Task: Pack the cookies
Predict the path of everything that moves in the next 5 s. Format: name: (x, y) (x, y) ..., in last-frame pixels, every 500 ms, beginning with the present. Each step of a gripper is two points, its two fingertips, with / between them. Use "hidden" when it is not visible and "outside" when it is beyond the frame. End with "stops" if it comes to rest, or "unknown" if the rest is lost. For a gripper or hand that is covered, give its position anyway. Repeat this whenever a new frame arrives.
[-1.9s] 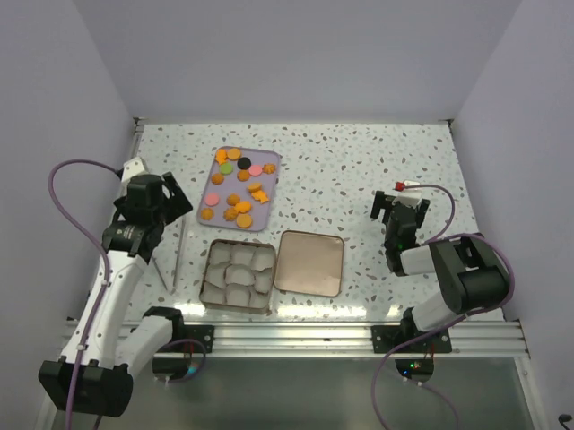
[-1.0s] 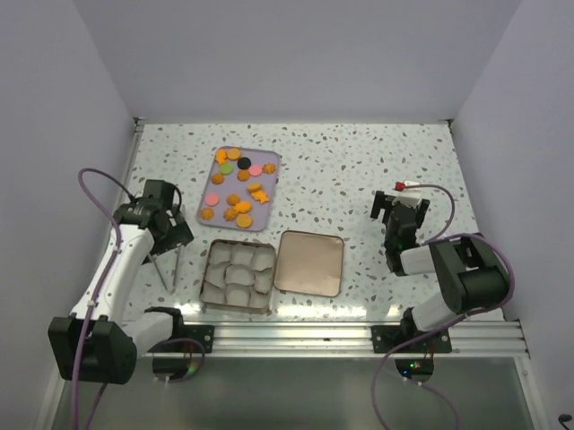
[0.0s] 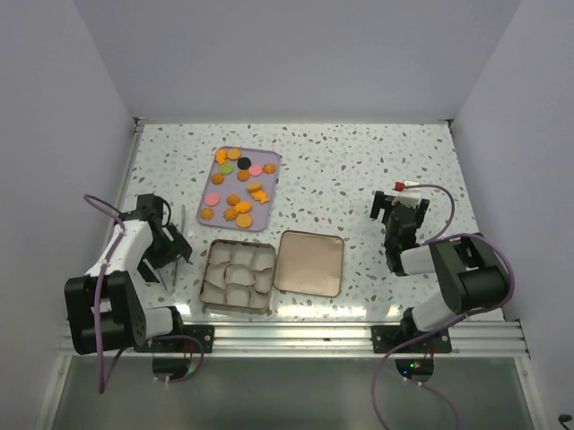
metal tongs: (166, 246) (167, 245) (164, 235) (162, 230) (163, 225) (164, 220) (167, 186) (173, 173) (208, 170) (214, 187) (219, 204)
robot's left gripper: (158, 281)/(185, 262) (164, 279)/(188, 261) (165, 262)/(180, 254) (154, 258)/(179, 248) (156, 251)/(179, 244) (168, 245)/(178, 241) (165, 202)/(176, 197) (167, 187)/(178, 181) (198, 185)/(211, 182) (204, 200)/(216, 198) (209, 216)/(221, 215)
robot's right gripper: (381, 199)/(411, 204) (381, 199)/(411, 204) (379, 200)/(409, 203) (360, 179)/(392, 174) (367, 188)/(402, 181) (374, 202)/(409, 192) (372, 193)/(407, 183) (358, 182)/(390, 176) (343, 207)/(370, 209) (337, 220)/(364, 227) (342, 233)/(371, 240)

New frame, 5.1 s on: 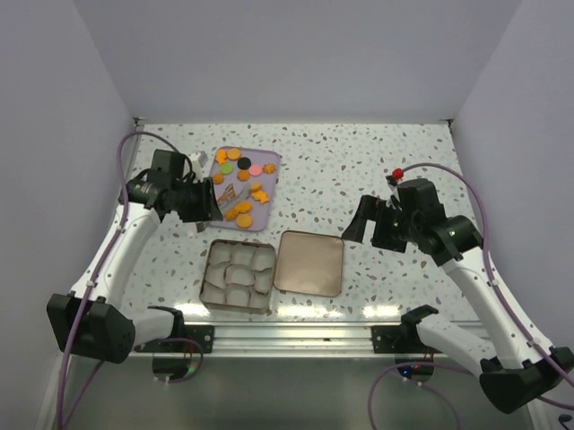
metal tongs: (220, 206) (235, 208) (240, 200) (243, 196) (242, 193) (240, 185) (230, 185) (214, 222) (201, 258) (200, 263) (200, 263)
round orange cookie: (254, 187) (254, 187) (251, 186) (251, 182) (250, 180) (249, 173) (244, 167) (229, 195) (217, 228) (216, 236) (216, 235)
robot's left gripper: (210, 219)/(222, 217) (223, 221)/(235, 221) (227, 213)/(240, 212) (230, 209)/(243, 209) (231, 203)/(242, 203) (231, 195)/(242, 194) (221, 198)/(232, 197) (202, 237)/(213, 236) (188, 276)/(199, 275) (188, 283)/(199, 281) (187, 283)/(199, 281)
robot's right gripper: (343, 235)/(372, 242) (349, 243)/(379, 248) (352, 242)/(383, 244) (353, 242)/(385, 243) (352, 242)/(384, 243) (352, 242)/(383, 244) (350, 242)/(382, 244) (350, 246)/(381, 248) (348, 249)/(379, 250) stops

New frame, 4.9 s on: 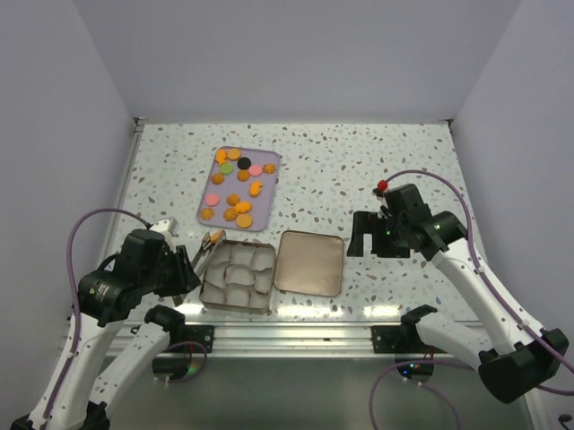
metal tongs: (200, 263) (197, 264) (192, 255) (198, 249) (204, 244) (206, 230) (203, 224) (203, 256) (201, 258) (199, 257) (201, 245)
round orange cookie: (216, 236) (217, 231) (218, 231) (218, 230) (217, 230) (215, 217) (213, 204) (220, 232) (219, 238) (225, 249) (224, 258)
robot's left gripper: (187, 283)/(199, 281) (186, 283)/(199, 281) (182, 271)/(197, 268) (192, 257)/(208, 254) (195, 255)/(211, 253) (198, 252)/(210, 250) (191, 239)/(203, 238) (191, 273)/(202, 272) (185, 274)/(199, 273) (183, 275)/(199, 273) (188, 258)/(204, 256)

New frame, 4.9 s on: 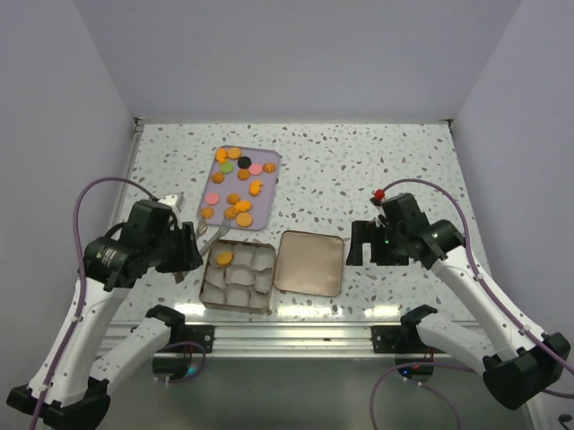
metal tongs: (200, 247) (212, 229) (214, 227) (214, 229) (215, 226) (216, 232) (217, 245) (218, 258) (219, 258) (222, 245) (224, 233)
orange flower-shaped cookie: (231, 214) (231, 214) (228, 212) (226, 211) (230, 204) (234, 211) (238, 230) (242, 249) (244, 258) stops
robot's left gripper: (186, 262)/(202, 261) (200, 239)/(215, 239) (203, 238)/(217, 238) (205, 241)/(217, 242) (204, 236)/(215, 236) (204, 260)/(214, 260) (204, 284)/(213, 284) (201, 284)/(213, 284) (199, 275)/(212, 275) (206, 251)/(219, 251) (207, 241)/(221, 240)
robot's right gripper: (348, 262)/(378, 262) (349, 261)/(379, 261) (350, 258)/(381, 258) (349, 259)/(381, 258) (347, 257)/(378, 257) (340, 256)/(370, 257) (337, 258)/(367, 259) (335, 261)/(364, 261) (334, 262)/(364, 261) (334, 259)/(364, 258) (337, 257)/(368, 255)

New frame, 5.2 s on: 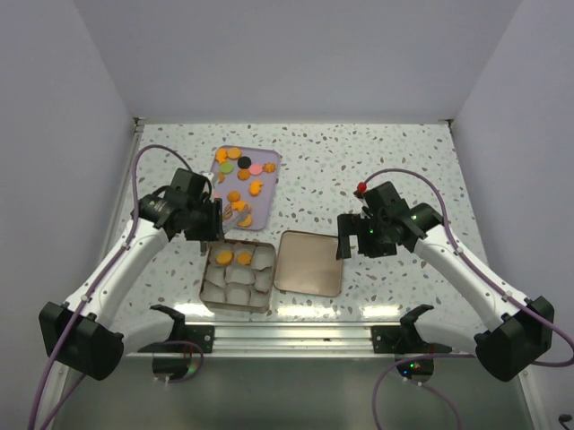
metal tongs: (225, 227) (228, 230) (230, 233) (233, 230) (234, 227) (237, 241) (233, 256) (234, 260) (236, 255) (240, 235) (240, 217)
round orange cookie: (244, 220) (244, 219) (244, 218) (245, 213) (251, 210) (260, 222) (257, 238) (259, 246) (263, 253) stops
robot's left gripper: (210, 238)/(223, 238) (211, 238)/(224, 239) (217, 242)/(230, 244) (219, 247)/(230, 249) (221, 233)/(232, 235) (219, 262)/(228, 264) (216, 274)/(226, 275) (216, 277)/(226, 279) (217, 276)/(230, 278) (220, 248)/(235, 249) (225, 227)/(242, 228)
robot's right gripper: (338, 256)/(368, 255) (338, 256)/(369, 254) (340, 256)/(371, 254) (341, 259)/(371, 256) (339, 261)/(369, 259) (336, 264)/(365, 263) (334, 265)/(363, 264) (333, 266)/(363, 265) (333, 266)/(362, 265) (333, 266)/(363, 265) (338, 262)/(369, 260)

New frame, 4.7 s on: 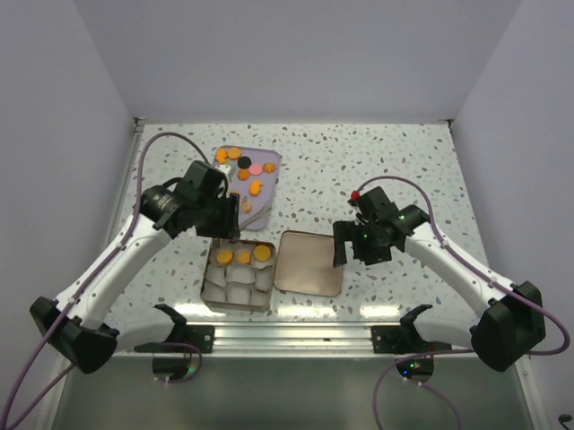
metal tongs: (240, 221) (240, 213) (238, 217) (234, 221) (230, 221) (229, 234) (234, 256) (228, 271) (229, 279) (229, 284) (229, 286)
orange fish-shaped cookie: (242, 207) hidden hidden hidden (240, 208) (247, 215) (262, 235) (259, 248) (258, 257) (257, 267) (256, 271)
robot's left gripper: (223, 233)/(239, 235) (228, 225)/(244, 226) (228, 228)/(244, 228) (226, 240)/(237, 240) (220, 233)/(231, 233) (213, 251)/(223, 252) (215, 272)/(224, 275) (209, 284)/(217, 288) (210, 292)/(218, 296) (209, 299)/(217, 303) (207, 299)/(216, 302)
robot's right gripper: (335, 264)/(365, 262) (341, 259)/(372, 257) (345, 261)/(376, 259) (344, 263)/(375, 261) (341, 265)/(372, 262) stops

